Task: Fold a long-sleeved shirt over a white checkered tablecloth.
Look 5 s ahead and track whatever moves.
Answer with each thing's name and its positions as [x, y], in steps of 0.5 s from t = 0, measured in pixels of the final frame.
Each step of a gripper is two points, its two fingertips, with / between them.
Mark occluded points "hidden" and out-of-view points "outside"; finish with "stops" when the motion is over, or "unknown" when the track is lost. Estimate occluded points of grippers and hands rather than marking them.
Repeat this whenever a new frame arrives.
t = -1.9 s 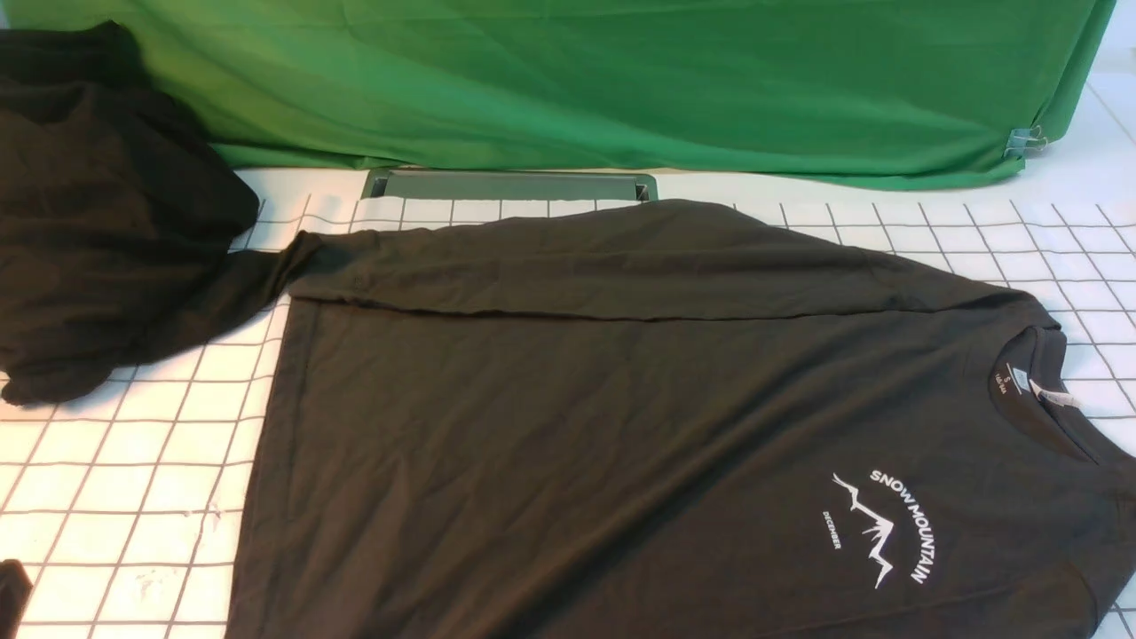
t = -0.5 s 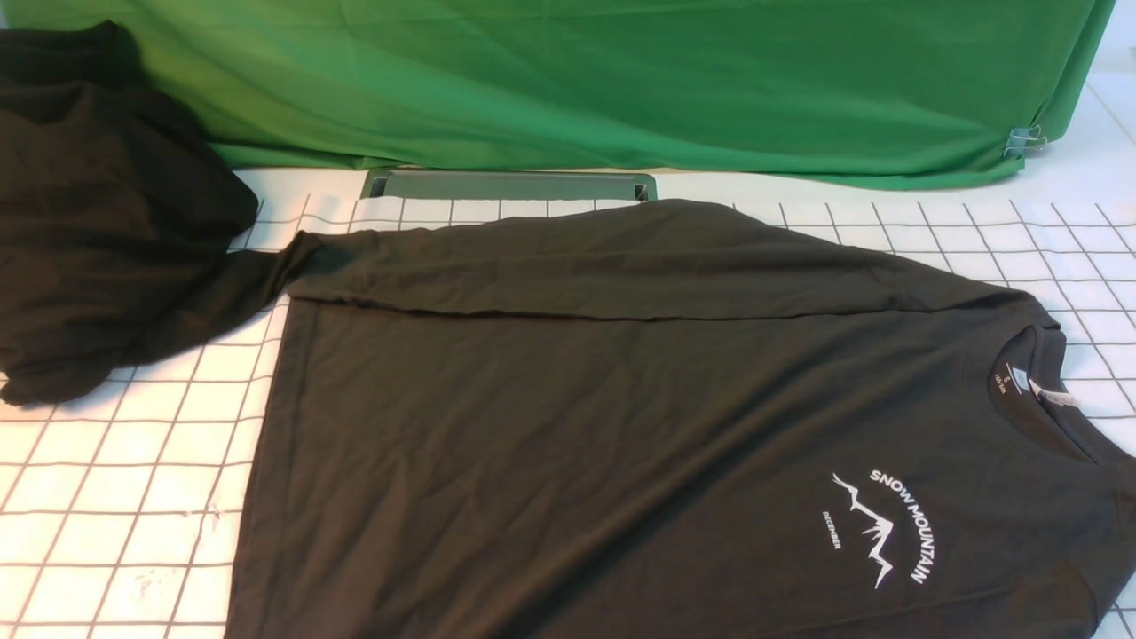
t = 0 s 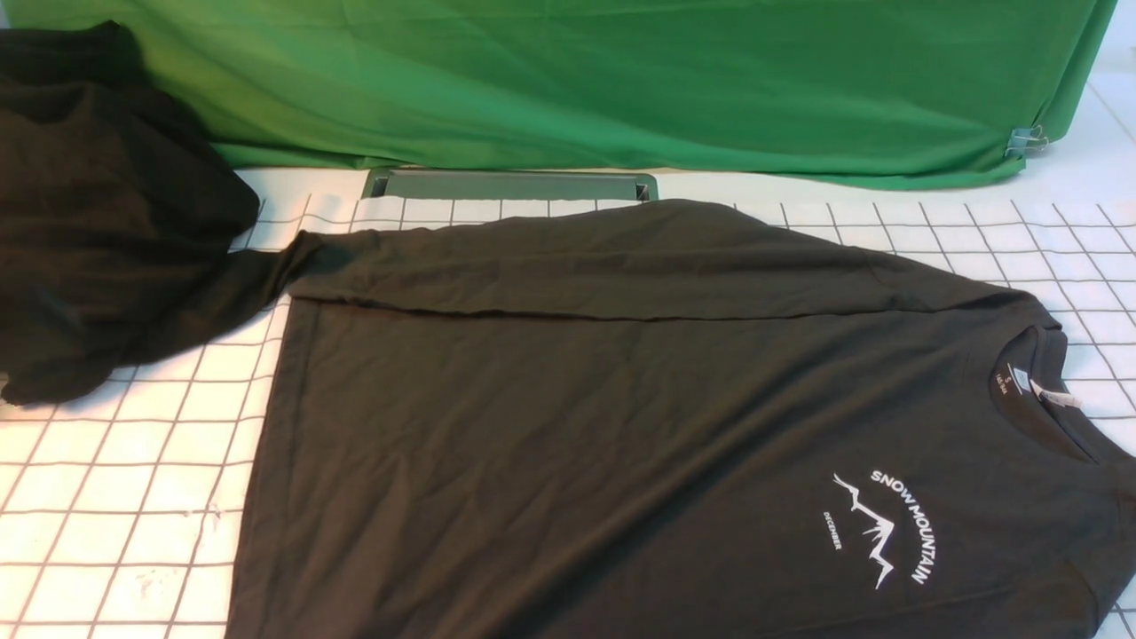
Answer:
robot's left gripper: [43, 325]/[46, 325] outside outside outside outside [251, 303]/[253, 303] [262, 372]/[264, 373] [270, 373]/[272, 373] [260, 401]/[263, 401] [269, 425]/[272, 425] [212, 406]/[275, 414]
robot's right gripper: outside outside outside [1082, 422]/[1083, 422] [1077, 415]/[1081, 415] [999, 532]/[1003, 531] [822, 632]/[852, 603] [784, 632]/[800, 614] outside outside outside

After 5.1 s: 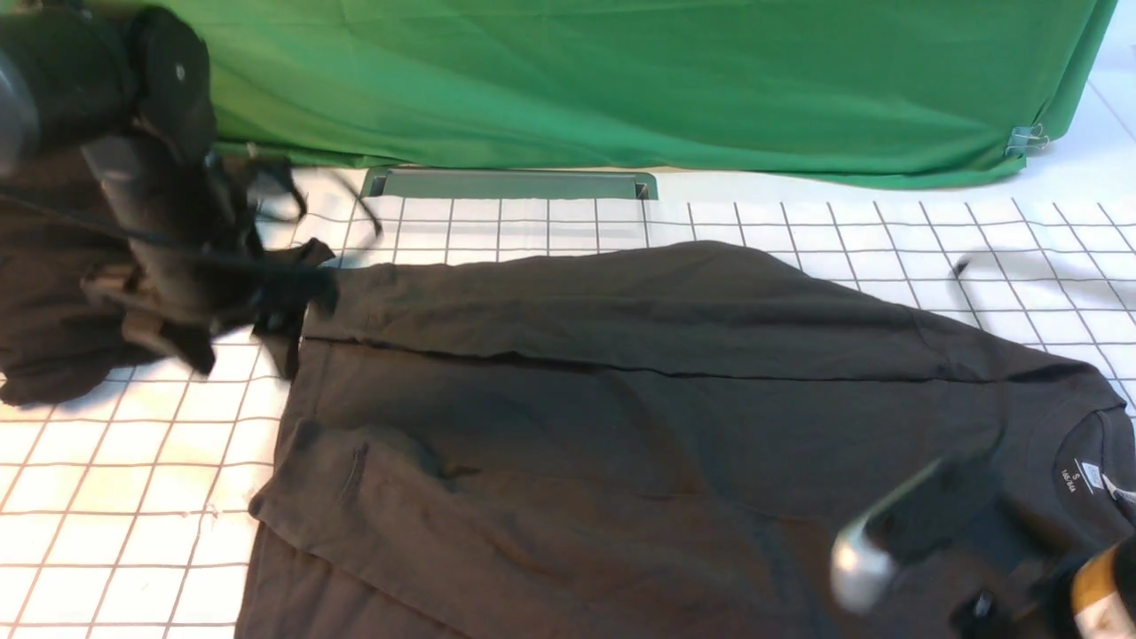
dark long-sleeved shirt: [671, 469] [671, 469] [671, 469] [671, 469] [671, 474] [664, 479] [664, 479] [662, 480] [651, 481] [641, 483] [639, 483]
robot's left gripper: [211, 375]/[281, 380] [295, 290]/[342, 287] [318, 325]/[341, 324] [324, 286]/[326, 286] [290, 347]/[292, 347] [265, 546]/[270, 546] outside outside outside outside outside
robot's right gripper: outside [873, 615]/[896, 596] [873, 612]/[899, 590] [876, 565]/[903, 543] [1008, 380]/[1036, 370] [950, 402]/[977, 393] [943, 414]/[975, 404] [947, 427]/[983, 414] [940, 583]/[966, 554] outside outside

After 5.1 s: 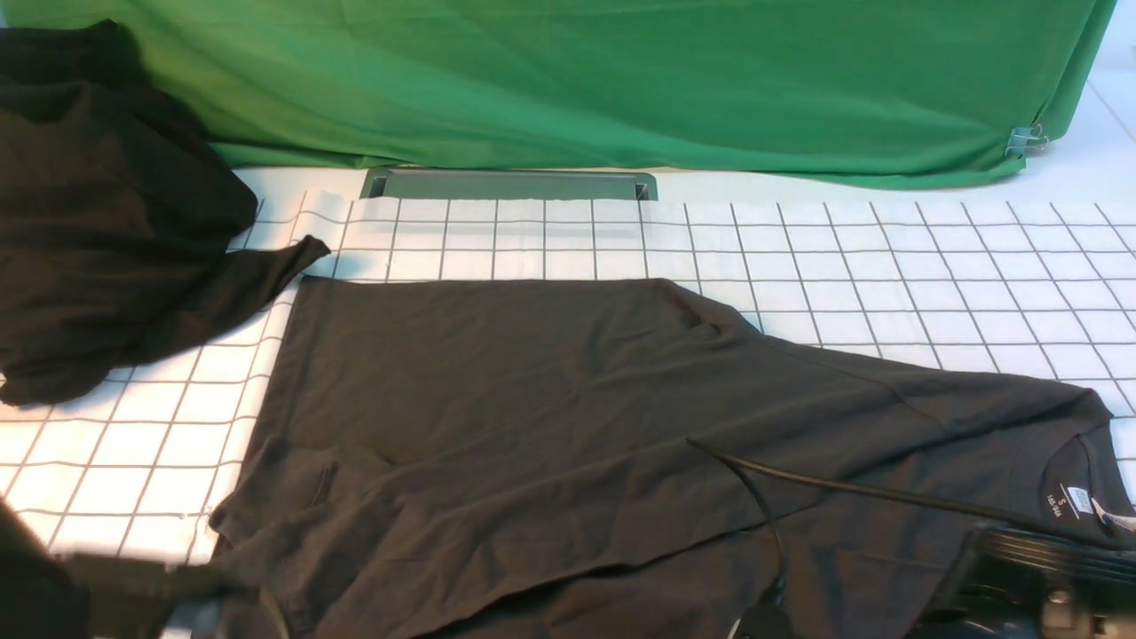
dark long-sleeved shirt: [639, 483] [635, 440] [618, 387] [614, 394] [614, 396] [615, 398] [618, 398] [620, 398] stops
robot's left gripper: outside [187, 355]/[192, 354] [253, 253]/[257, 252] [189, 202]/[243, 204] [376, 296]/[377, 296] [383, 467]/[384, 467] [383, 467]/[384, 467] [383, 467]/[384, 467] [385, 467]/[386, 468] [391, 468]/[392, 468] [382, 427]/[383, 427]
robot's right gripper: outside [832, 434]/[835, 431] [739, 275]/[743, 272] [723, 263]/[766, 235] [1040, 300]/[1045, 299] [985, 403]/[1028, 398] [1031, 352]/[1033, 352] [1044, 351]/[1097, 344] [1078, 448]/outside outside outside

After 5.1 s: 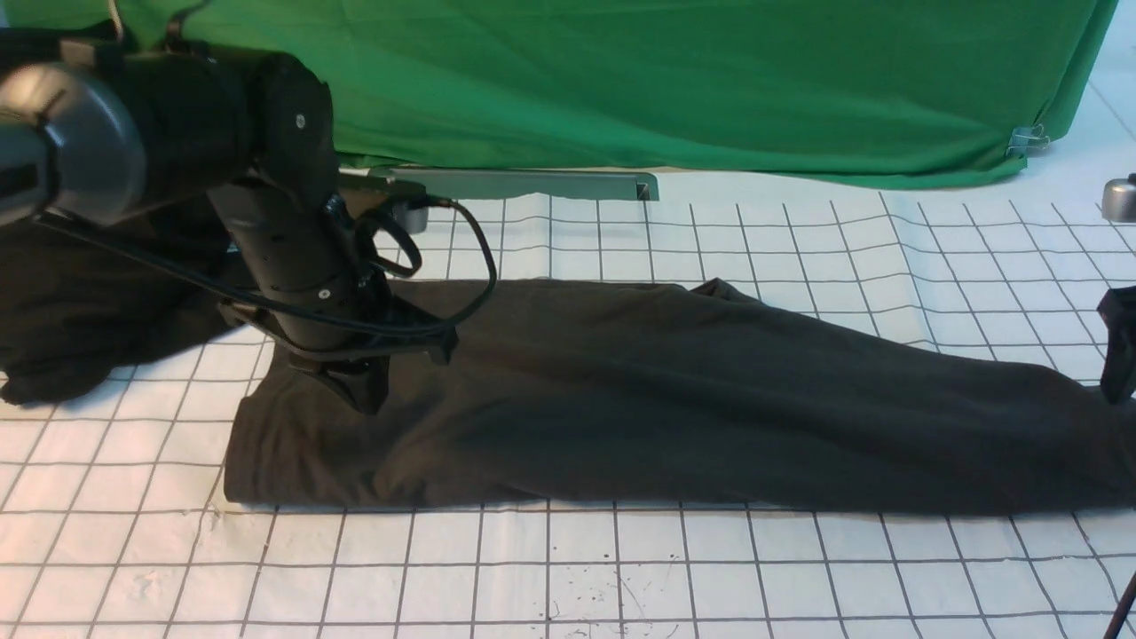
dark long-sleeved shirt: [628, 403] [628, 403] [656, 384] [597, 378] [479, 382] [474, 394] stops
robot's left gripper: [373, 402]/[373, 402] [362, 403]/[363, 403] [287, 372]/[287, 372] [170, 351]/[171, 351] [196, 343]/[197, 343] [191, 345]/[191, 344] [107, 291]/[108, 291] [448, 285]/[449, 285] [360, 386]/[361, 386] [284, 457]/[285, 458] [335, 419]/[336, 419]
robot's right gripper: [1118, 393]/outside [1062, 447]/[1134, 451] [1124, 358]/[1129, 359] [784, 207]/[788, 208] [388, 262]/[394, 263] [283, 302]/[331, 313] [467, 159]/[493, 159] [667, 225]/[668, 225] [702, 292]/[703, 292] [699, 277]/[701, 276] [637, 338]/[638, 338]

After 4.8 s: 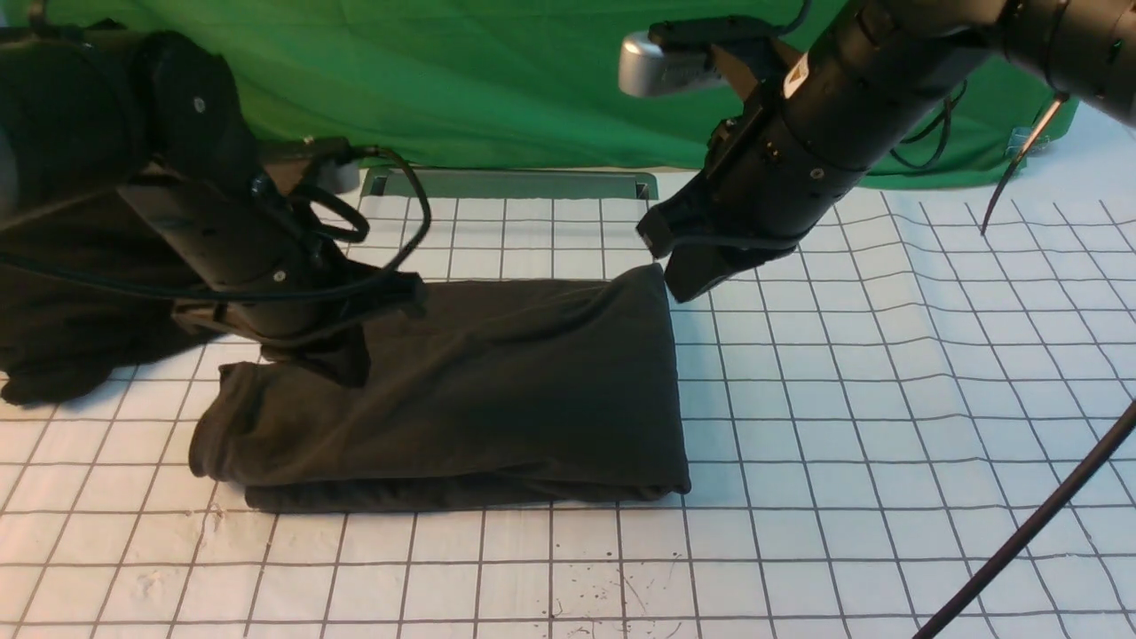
robot's left gripper: [353, 372]/[354, 372] [328, 460]/[328, 460] [310, 428]/[311, 428] [250, 475]/[251, 475] [340, 300]/[340, 300] [375, 378]/[375, 378] [296, 266]/[297, 266] [108, 361]/[109, 361] [75, 491]/[76, 491] [70, 475]/[72, 475] [39, 470]/[42, 470]
robot's right gripper: [674, 286]/[675, 285] [649, 438]/[650, 438] [636, 370]/[637, 370] [638, 453]/[638, 453] [584, 284]/[584, 283] [551, 314]/[551, 314] [689, 179]/[690, 179] outside outside outside outside

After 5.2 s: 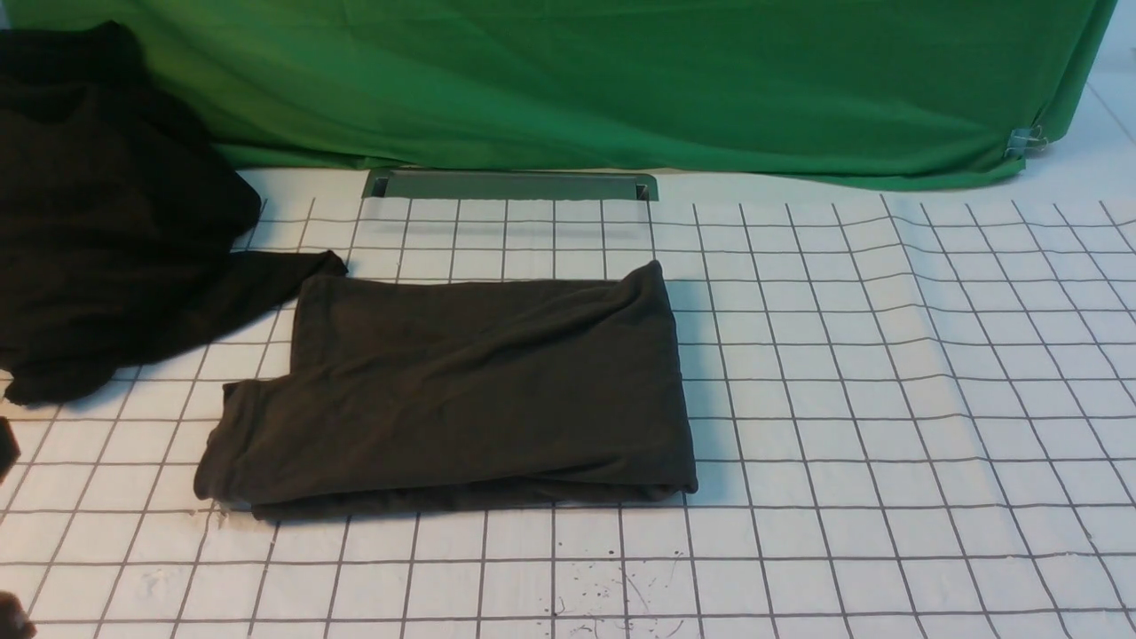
robot's left gripper: outside [41, 589]/[43, 589] stops

